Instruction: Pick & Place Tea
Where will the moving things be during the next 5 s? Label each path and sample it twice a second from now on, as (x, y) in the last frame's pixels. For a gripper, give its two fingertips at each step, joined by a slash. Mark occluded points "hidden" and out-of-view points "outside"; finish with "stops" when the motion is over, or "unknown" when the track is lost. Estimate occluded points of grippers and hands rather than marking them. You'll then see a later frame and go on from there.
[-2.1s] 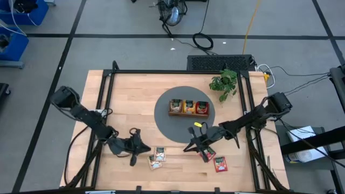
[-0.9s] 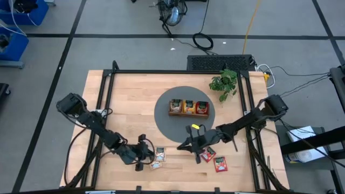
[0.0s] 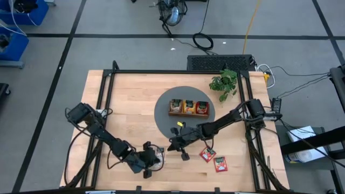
beige tea packet: (160, 154) (161, 151) (163, 150) (163, 150) (163, 151) (163, 151) (163, 151) (162, 152) (168, 135) (172, 119) (172, 112)
round gray mat: (184, 114) (184, 114) (184, 115) (183, 118) (182, 119) stops
wooden tea organizer box: (189, 109) (189, 109) (188, 109) (187, 112) (186, 114) stops
robot's left gripper: (160, 162)/(160, 162) (159, 155)/(159, 156) (159, 156)/(159, 157) (159, 156)/(159, 156) (159, 155)/(159, 156) (160, 156)/(160, 156) (160, 155)/(160, 156) (160, 160)/(160, 163) (157, 167)/(157, 170) stops
robot's right gripper: (167, 150)/(167, 150) (166, 145)/(166, 145) (169, 142)/(169, 138) (169, 147)/(169, 142) (169, 152)/(169, 148) (167, 149)/(167, 146) (168, 149)/(168, 149) (166, 149)/(166, 149) (167, 143)/(167, 143) (174, 116)/(174, 116) (176, 114)/(176, 114)

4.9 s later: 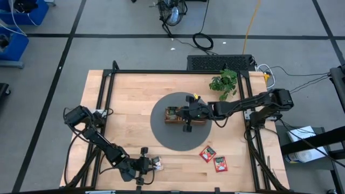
red tea packet: (208, 154) (208, 154) (208, 154) (208, 154) (208, 154) (208, 154) (208, 154) (207, 155) (205, 156) (204, 158) (203, 161)
robot's left gripper: (157, 167)/(157, 169) (158, 166)/(157, 168) (158, 165)/(157, 168) (158, 164)/(158, 167) (158, 163)/(157, 166) (157, 163)/(157, 165) (164, 167)/(164, 170) (186, 164)/(185, 166) (190, 166)/(190, 169) (189, 172)/(188, 175) (188, 171)/(187, 174)
robot's right gripper: (175, 113)/(175, 113) (177, 112)/(177, 112) (177, 113)/(177, 113) (177, 114)/(177, 114) (174, 115)/(174, 111) (192, 121)/(192, 120) (205, 145)/(205, 145) (210, 147)/(210, 147) (212, 147)/(212, 147) (203, 154)/(203, 154) (205, 163)/(205, 163)

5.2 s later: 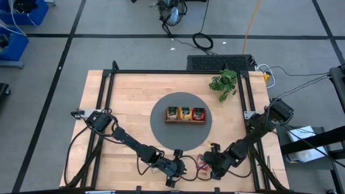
red tea packet: (203, 162) (192, 165) (187, 163) (187, 161) (188, 159) (189, 160) (187, 162) (184, 165) (182, 168) stops
robot's left gripper: (187, 171)/(187, 174) (186, 172)/(185, 175) (184, 168)/(184, 170) (182, 163)/(182, 166) (181, 164)/(181, 166) (181, 165)/(181, 165) (181, 165)/(181, 165) (181, 165)/(181, 166) (178, 172)/(177, 174) (177, 166)/(177, 166) (176, 175)/(176, 175)
robot's right gripper: (206, 164)/(206, 164) (197, 163)/(197, 163) (190, 162)/(190, 162) (192, 163)/(192, 163) (196, 159)/(197, 156) (198, 157)/(200, 154) (193, 161)/(194, 158) (195, 161)/(195, 161) (196, 161)/(196, 161) (197, 160)/(197, 160) (196, 163)/(196, 162)

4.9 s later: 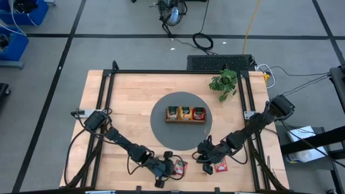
red tea packet: (181, 168) (185, 167) (187, 163) (187, 162) (188, 161) (183, 164) (179, 166) (182, 163) (185, 161) stops
robot's left gripper: (176, 174)/(176, 174) (179, 167)/(179, 167) (180, 162)/(180, 162) (181, 161)/(181, 162) (181, 162)/(181, 162) (176, 167)/(176, 170) (177, 169)/(176, 172) (177, 169)/(177, 169) (179, 163)/(179, 163) stops
robot's right gripper: (196, 163)/(196, 162) (193, 161)/(193, 158) (195, 160)/(196, 158) (193, 159)/(193, 157) (193, 155)/(193, 155) (191, 154)/(191, 154) (192, 155)/(192, 155) (192, 158)/(192, 156) (188, 155)/(189, 151) (189, 159)/(189, 157) (194, 158)/(194, 156)

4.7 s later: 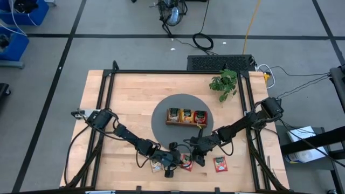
red tea packet: (187, 163) (187, 163) (187, 163) (187, 163) (187, 163) (187, 162) (187, 162) (187, 162) (187, 161) (193, 131) (196, 113)
robot's left gripper: (179, 163)/(179, 164) (179, 163)/(179, 163) (179, 163)/(179, 163) (179, 163)/(179, 163) (179, 163)/(179, 163) (179, 163)/(179, 166) (181, 159)/(179, 168) (174, 160)/(172, 170) (169, 154)/(168, 165) (168, 150)/(168, 160) (168, 150)/(168, 160)
robot's right gripper: (190, 160)/(191, 158) (193, 159)/(193, 157) (191, 161)/(191, 159) (192, 163)/(192, 161) (190, 161)/(190, 160) (190, 160)/(190, 160) (189, 159)/(189, 159) (190, 159)/(190, 159) (189, 159)/(189, 159) (195, 132)/(195, 132) (200, 112)/(200, 112)

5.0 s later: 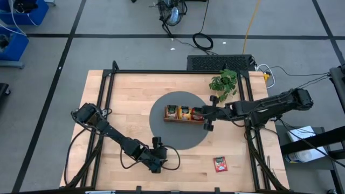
red tea packet: (196, 113) (197, 113) (198, 113) (198, 114) (198, 114) (198, 114) (198, 114) (198, 114) (197, 115) (197, 118) (197, 120)
robot's left gripper: (168, 150)/(168, 160) (168, 150)/(168, 160) (168, 150)/(168, 160) (167, 157)/(166, 167) (159, 169)/(157, 180) (155, 171)/(155, 177) (155, 174)/(155, 174) (157, 172)/(157, 172) stops
robot's right gripper: (200, 112)/(200, 112) (200, 116)/(200, 116) (198, 116)/(199, 111) (194, 139)/(194, 133) (177, 157)/(176, 153) (164, 156)/(163, 152) (163, 158)/(162, 153) (163, 158)/(162, 154) (166, 159)/(165, 155) (164, 165)/(164, 162) (164, 161)/(164, 158)

